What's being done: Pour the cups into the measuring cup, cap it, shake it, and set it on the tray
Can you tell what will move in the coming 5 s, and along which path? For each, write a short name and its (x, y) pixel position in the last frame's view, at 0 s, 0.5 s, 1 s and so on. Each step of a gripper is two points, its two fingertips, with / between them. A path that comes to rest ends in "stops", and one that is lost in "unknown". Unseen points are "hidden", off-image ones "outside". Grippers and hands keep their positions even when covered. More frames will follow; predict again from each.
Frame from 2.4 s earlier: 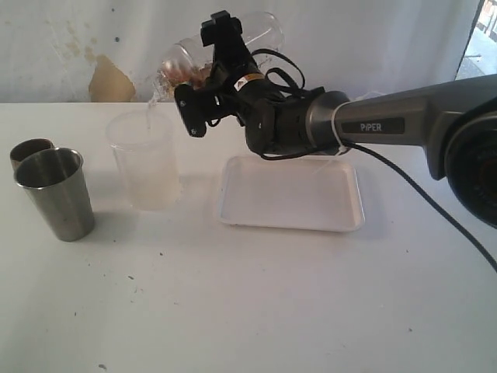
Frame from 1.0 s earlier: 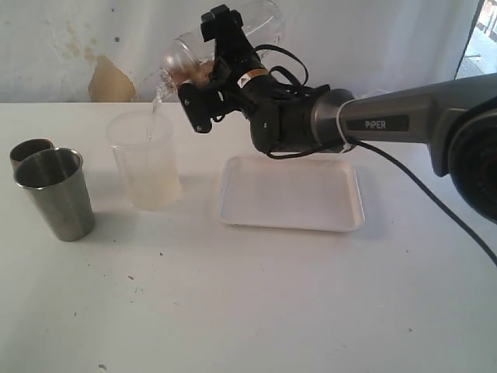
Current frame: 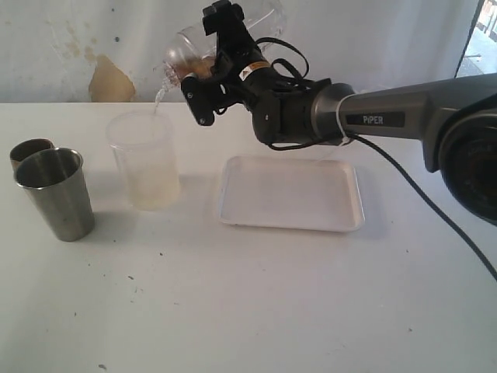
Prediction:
clear plastic shaker with fruit pieces: (225, 41) (215, 40) (212, 38) (210, 37) (208, 37) (207, 36) (206, 36) (203, 37) (199, 40) stops
robot's right gripper: (227, 59)/(211, 11) (218, 55)/(198, 8) (216, 53)/(196, 6) (213, 52)/(190, 6) (212, 52)/(190, 6) (211, 52)/(187, 7) (211, 52)/(187, 7) (203, 50)/(175, 8) stops

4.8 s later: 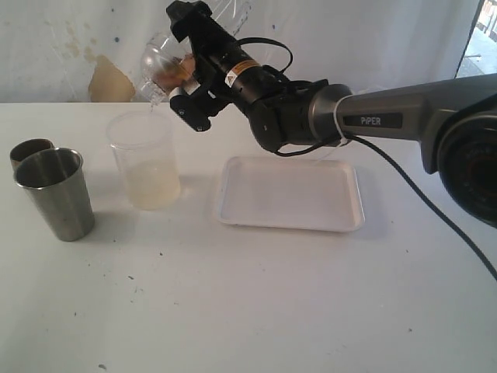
clear plastic shaker with fruit pieces: (196, 41) (196, 41) (196, 41) (199, 44) (202, 50) (208, 51) (223, 44) (240, 35) (250, 49) (247, 99) (249, 130)
robot's right gripper: (204, 48)/(175, 8) (204, 48)/(175, 8) (204, 48)/(175, 8) (206, 49)/(179, 8) (209, 60)/(181, 19) (215, 61)/(190, 18) (237, 72)/(261, 25) (256, 36)/(308, 25) (191, 21)/(242, 5) (225, 119)/(264, 94) (224, 146)/(259, 119)

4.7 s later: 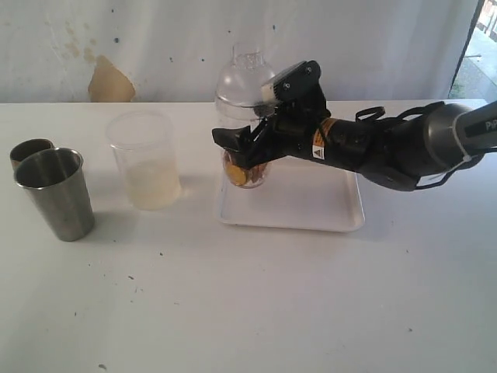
clear plastic shaker with fruit pieces: (245, 118) (251, 138) (254, 143) (259, 145) stops
robot's right gripper: (216, 132)/(252, 107) (223, 154)/(258, 128) (227, 157)/(262, 133) (221, 156)/(263, 127) (218, 111)/(265, 81) outside outside outside outside outside outside

